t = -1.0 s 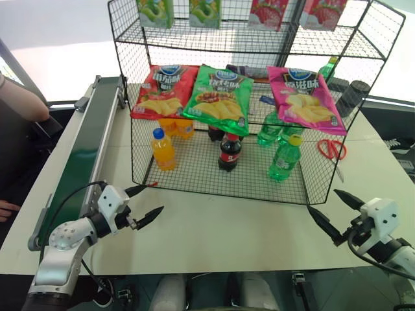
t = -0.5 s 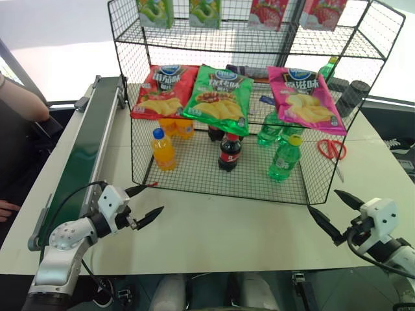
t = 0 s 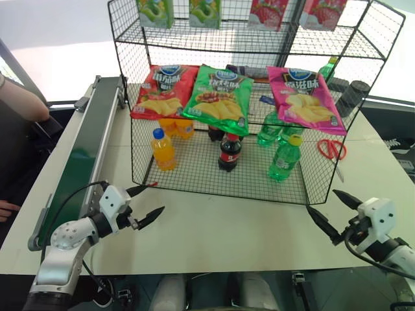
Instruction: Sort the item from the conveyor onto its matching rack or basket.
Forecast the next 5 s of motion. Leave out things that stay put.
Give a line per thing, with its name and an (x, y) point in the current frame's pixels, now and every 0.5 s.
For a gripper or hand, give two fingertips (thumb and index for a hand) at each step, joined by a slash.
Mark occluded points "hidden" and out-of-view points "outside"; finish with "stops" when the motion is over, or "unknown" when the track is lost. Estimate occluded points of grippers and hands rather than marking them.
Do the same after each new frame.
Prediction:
green soda bottle with yellow cap: (285, 159) (285, 159) (285, 159) (285, 159) (267, 164) (216, 152) (154, 107) (93, 61) (95, 69) (91, 77) (86, 87)
left gripper: (148, 185)/(165, 206) (149, 183)/(166, 204) (150, 184)/(167, 204) (150, 183)/(167, 203) (150, 183)/(167, 203) (144, 183)/(163, 202) (131, 184)/(152, 199) (118, 184)/(142, 196) (72, 172)/(99, 173) (56, 173)/(86, 167) (47, 173)/(78, 166)
right gripper: (305, 205)/(332, 189) (303, 203)/(330, 188) (300, 202)/(327, 187) (298, 201)/(324, 186) (297, 201)/(323, 186) (290, 199)/(315, 183) (273, 194)/(296, 176) (257, 189)/(277, 169) (223, 200)/(239, 176) (213, 213)/(228, 187) (207, 217)/(221, 191)
hand on the left: outside outside (16, 176)/(21, 187) outside outside outside outside (32, 181)/(38, 184) (19, 184)/(28, 189) outside outside
hand on the right: (8, 202)/(21, 209) outside (120, 140)/(129, 146) (283, 143)/(296, 150) (282, 136)/(298, 150) (223, 120)/(234, 129) (151, 84)/(161, 86) (80, 48)/(89, 43) (36, 52)/(49, 41) outside (10, 203)/(18, 208)

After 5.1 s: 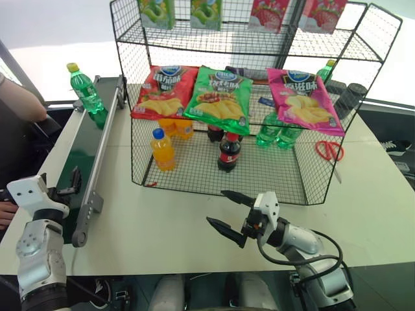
green soda bottle with yellow cap: (86, 89) (80, 103) (74, 116) (66, 131) (57, 150) (53, 162) (77, 167) (138, 171) (200, 175) (235, 171) (268, 161)
left gripper: (45, 173)/(77, 166) (46, 173)/(78, 166) (48, 172)/(80, 166) (47, 173)/(79, 167) (47, 172)/(79, 167) (48, 172)/(79, 167) (73, 172)/(100, 171) (134, 173)/(152, 185) (194, 175)/(204, 199) (206, 175)/(216, 200) (201, 172)/(214, 196)
right gripper: (206, 217)/(220, 191) (205, 215)/(219, 190) (204, 212)/(218, 188) (202, 212)/(216, 186) (201, 211)/(215, 185) (201, 207)/(216, 181) (202, 201)/(218, 176) (201, 196)/(218, 171) (201, 190)/(219, 166) (221, 179)/(242, 161) (253, 163)/(280, 154)

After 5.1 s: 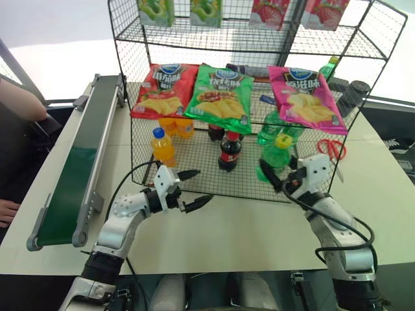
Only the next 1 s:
green soda bottle with yellow cap: (274, 159) (283, 160) (284, 158)
left gripper: (200, 171)/(214, 195) (207, 169)/(222, 193) (210, 170)/(225, 194)
right gripper: (260, 159)/(287, 153) (270, 158)/(297, 155) (272, 154)/(298, 153)

